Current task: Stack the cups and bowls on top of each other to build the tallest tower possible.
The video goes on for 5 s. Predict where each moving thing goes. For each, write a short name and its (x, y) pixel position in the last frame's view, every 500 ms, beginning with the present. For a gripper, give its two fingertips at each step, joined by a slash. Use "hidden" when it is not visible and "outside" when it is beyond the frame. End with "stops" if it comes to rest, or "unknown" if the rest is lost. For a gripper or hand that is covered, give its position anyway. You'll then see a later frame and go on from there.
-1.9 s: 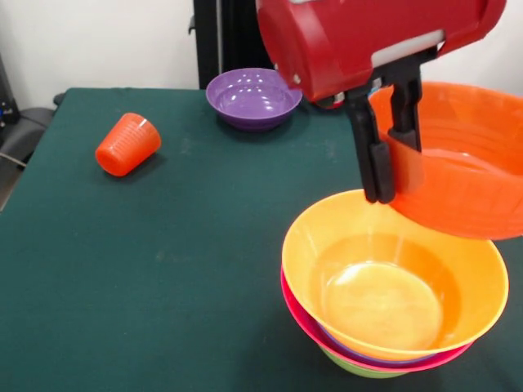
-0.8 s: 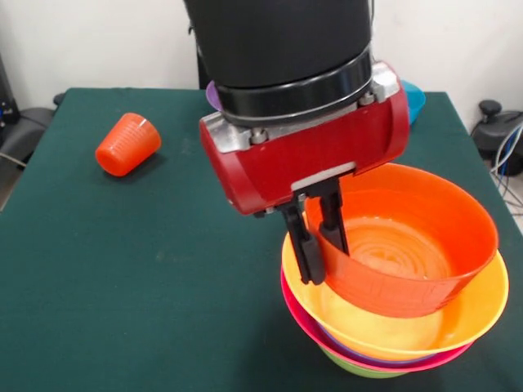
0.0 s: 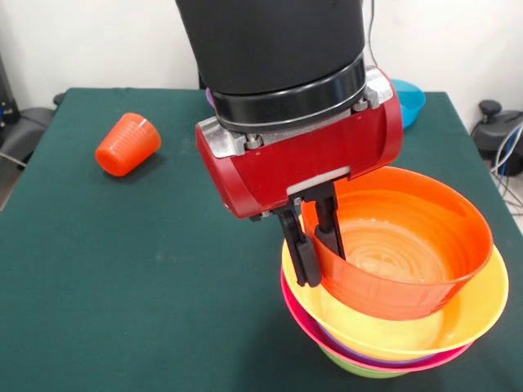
translucent orange bowl: (397, 243) (401, 242) (376, 304) (377, 319) (384, 314) stops
robot gripper: (312, 284)/(337, 275) (318, 284)/(342, 274) (299, 292)/(360, 267) (291, 296)/(367, 264) (292, 296)/(368, 264) (292, 296)/(369, 264) (294, 296)/(371, 264) (306, 296)/(382, 264) (314, 300)/(390, 267) (296, 354)/(382, 319) (287, 369)/(376, 337)

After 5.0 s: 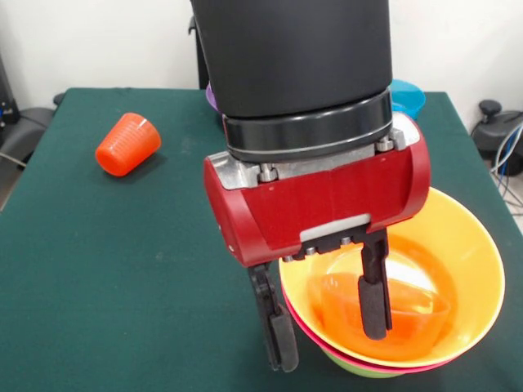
robot gripper: (287, 369)/(376, 337) (293, 368)/(380, 337) (303, 364)/(386, 333) (314, 355)/(390, 324) (328, 340)/(402, 310) (329, 323)/(402, 292) (308, 303)/(378, 274) (297, 290)/(360, 264) (302, 287)/(360, 261) (308, 291)/(369, 263) (311, 302)/(372, 275)

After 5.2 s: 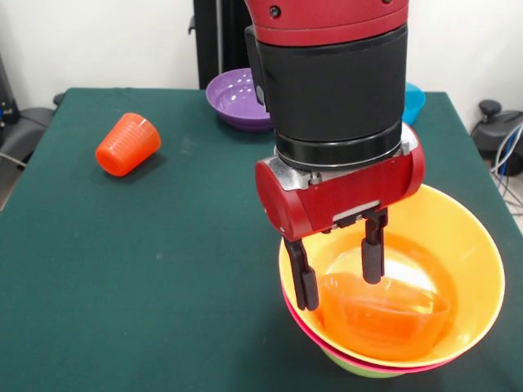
robot gripper: (311, 309)/(373, 282) (311, 316)/(374, 290) (311, 326)/(374, 300) (309, 322)/(368, 298) (318, 312)/(371, 289) (320, 306)/(370, 284) (309, 308)/(360, 286) (308, 315)/(358, 294) (317, 319)/(367, 298) (331, 318)/(379, 298) (330, 327)/(378, 309)

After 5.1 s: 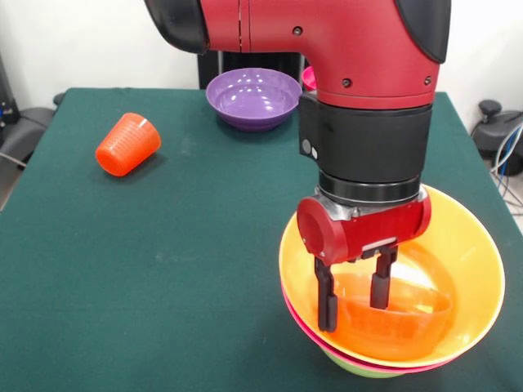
translucent orange bowl: (386, 314) (386, 314) (385, 316) (384, 318) (384, 318) (385, 317) (398, 310) (401, 308) (402, 303) (391, 285) (382, 268)
robot gripper: (329, 330)/(378, 312) (327, 331)/(377, 315) (322, 332)/(373, 318) (319, 332)/(369, 320) (319, 332)/(369, 319) (325, 330)/(368, 318) (345, 324)/(360, 318) (348, 324)/(362, 317) (343, 313)/(357, 308) (330, 291)/(345, 287) (323, 275)/(338, 271)

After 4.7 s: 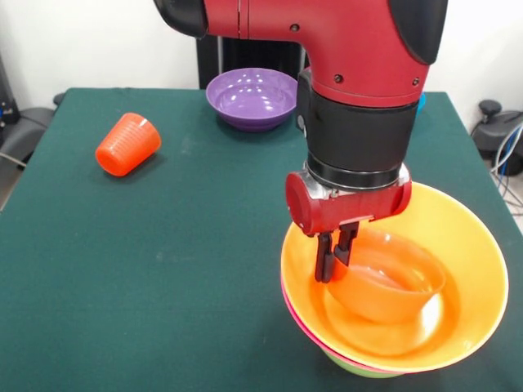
translucent orange bowl: (385, 277) (381, 262) (382, 260) (377, 291) stops
robot gripper: (324, 281)/(339, 278) (323, 270)/(337, 267) (324, 268)/(338, 265) (313, 272)/(362, 259) (321, 272)/(371, 258) (321, 263)/(372, 249) (312, 215)/(367, 202) (260, 132)/(322, 123) (182, 93)/(248, 87) (119, 79)/(184, 77) (104, 90)/(164, 90)

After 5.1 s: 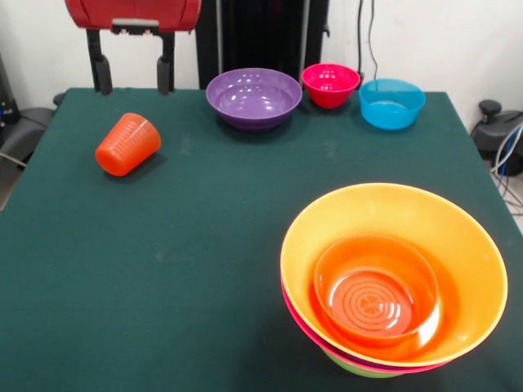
robot gripper: (105, 94)/(163, 94) (88, 119)/(144, 120) (65, 145)/(119, 146) (83, 147)/(132, 147) (116, 110)/(159, 117) (135, 90)/(175, 102) (160, 82)/(197, 93) (195, 82)/(231, 91) (235, 87)/(269, 94) (254, 93)/(288, 102) (257, 98)/(290, 108)

